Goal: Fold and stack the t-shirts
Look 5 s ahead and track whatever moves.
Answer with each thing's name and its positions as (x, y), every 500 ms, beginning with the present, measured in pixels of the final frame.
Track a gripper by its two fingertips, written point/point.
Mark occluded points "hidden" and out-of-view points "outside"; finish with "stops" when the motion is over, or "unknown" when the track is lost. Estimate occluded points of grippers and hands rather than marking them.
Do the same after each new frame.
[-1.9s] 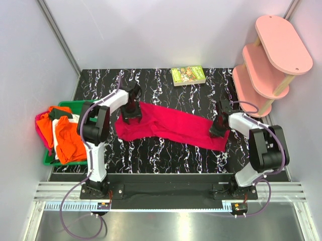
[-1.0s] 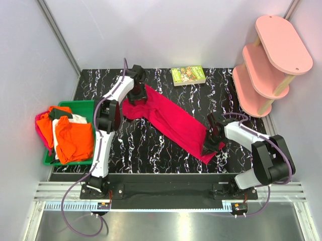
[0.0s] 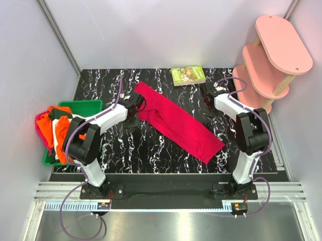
left gripper: (127, 128)/(139, 126) (131, 121)/(140, 119) (135, 114)/(140, 113) (141, 109)/(145, 108) (146, 105)/(150, 104) (143, 103)/(150, 102) (143, 108)/(152, 107) (150, 130)/(160, 130) (154, 147)/(165, 147) (154, 154)/(162, 155) (153, 159)/(158, 159)
right gripper: (205, 115)/(215, 117) (204, 120)/(212, 123) (203, 126)/(209, 128) (191, 134)/(197, 136) (182, 138)/(187, 140) (182, 131)/(190, 133) (183, 124)/(193, 125) (185, 116)/(195, 117) (188, 127)/(199, 128) (190, 130)/(201, 130) (191, 130)/(202, 131)

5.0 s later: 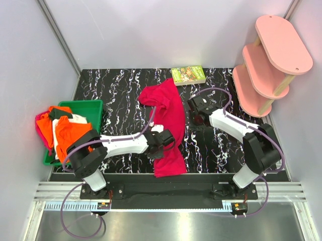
red t-shirt: (167, 126) (158, 129) (155, 132) (154, 132) (154, 133) (156, 130) stops
left gripper: (153, 159)/(158, 159) (142, 166)/(146, 166) (145, 155)/(155, 154) (140, 119)/(151, 118) (144, 106)/(149, 105) (145, 101)/(148, 101) (146, 98)/(150, 97) (136, 96)/(144, 94) (130, 116)/(141, 114) (132, 119)/(143, 117) (144, 106)/(154, 107)
right gripper: (191, 130)/(202, 131) (191, 131)/(203, 132) (187, 120)/(198, 121) (170, 101)/(181, 101) (168, 105)/(173, 105) (176, 101)/(180, 101) (182, 94)/(188, 95) (174, 88)/(184, 90) (164, 98)/(175, 99) (166, 110)/(176, 110) (170, 111)/(181, 111)

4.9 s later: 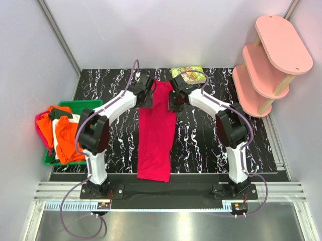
left gripper: (141, 107)/(151, 107) (150, 103)/(160, 104) (157, 101)/(164, 103) (158, 103)/(162, 104) (153, 104)/(157, 104) (144, 102)/(147, 103) (141, 104)/(147, 104) (144, 96)/(152, 96) (143, 98)/(151, 98) (143, 107)/(152, 106) (139, 137)/(149, 135)
right gripper: (170, 111)/(180, 111) (172, 111)/(183, 111) (174, 111)/(185, 111) (174, 111)/(185, 111) (174, 111)/(185, 112) (174, 112)/(186, 113) (174, 112)/(186, 113) (175, 114)/(186, 114) (177, 114)/(188, 115) (180, 115)/(192, 116) (179, 135)/(190, 136)

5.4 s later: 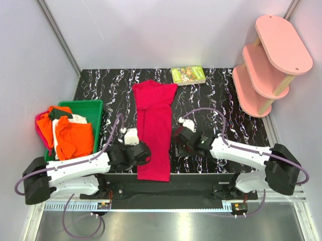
red t-shirt: (154, 129) (154, 129) (154, 129) (154, 129) (154, 129) (154, 129) (154, 129) (154, 127) (154, 120) (154, 112) (154, 109)
left gripper: (135, 166)/(144, 164) (136, 180)/(145, 178) (135, 180)/(144, 179) (136, 180)/(144, 179) (138, 180)/(143, 179) (140, 180)/(143, 180) (142, 180)/(144, 180) (143, 178)/(146, 177) (145, 165)/(147, 165) (144, 143)/(147, 142) (145, 125)/(148, 124)
right gripper: (177, 156)/(188, 156) (169, 167)/(180, 168) (165, 176)/(176, 176) (166, 180)/(175, 180) (168, 180)/(172, 180) (169, 180)/(172, 180) (169, 178)/(172, 178) (169, 172)/(172, 172) (169, 156)/(172, 156) (168, 133)/(171, 134) (167, 117)/(170, 117)

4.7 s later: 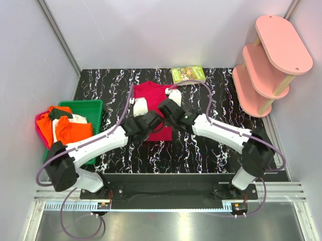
red t-shirt: (154, 110) (154, 109) (154, 107) (154, 107) (154, 107) (154, 107) (154, 107) (156, 108) (157, 119) (159, 128) (160, 134)
left gripper: (144, 135)/(147, 134) (145, 120)/(148, 120) (144, 111)/(150, 111) (145, 119)/(153, 118) (146, 127)/(157, 125) (144, 131)/(155, 129) (142, 132)/(153, 131) (144, 133)/(149, 131) (148, 146)/(151, 145) (149, 156)/(154, 155) (149, 160)/(156, 159)
right gripper: (168, 124)/(171, 125) (167, 113)/(170, 114) (166, 107)/(171, 107) (170, 113)/(177, 114) (174, 120)/(183, 121) (171, 127)/(181, 128) (168, 130)/(179, 131) (170, 133)/(175, 133) (175, 144)/(179, 145) (175, 155)/(180, 155) (172, 160)/(180, 161)

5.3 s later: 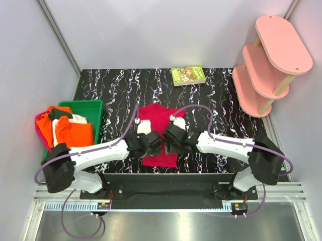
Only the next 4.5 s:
left gripper: (148, 156)/(159, 154) (140, 158)/(151, 156) (133, 161)/(143, 158) (133, 160)/(144, 157) (135, 160)/(146, 157) (140, 161)/(151, 158) (141, 163)/(152, 161) (141, 164)/(151, 162) (142, 164)/(149, 163) (143, 167)/(147, 166)
right gripper: (167, 153)/(178, 153) (163, 147)/(173, 146) (159, 140)/(169, 140) (159, 128)/(169, 128) (165, 127)/(175, 127) (176, 147)/(187, 148) (175, 161)/(185, 162) (174, 163)/(183, 163) (174, 164)/(180, 164) (175, 165)/(179, 165)

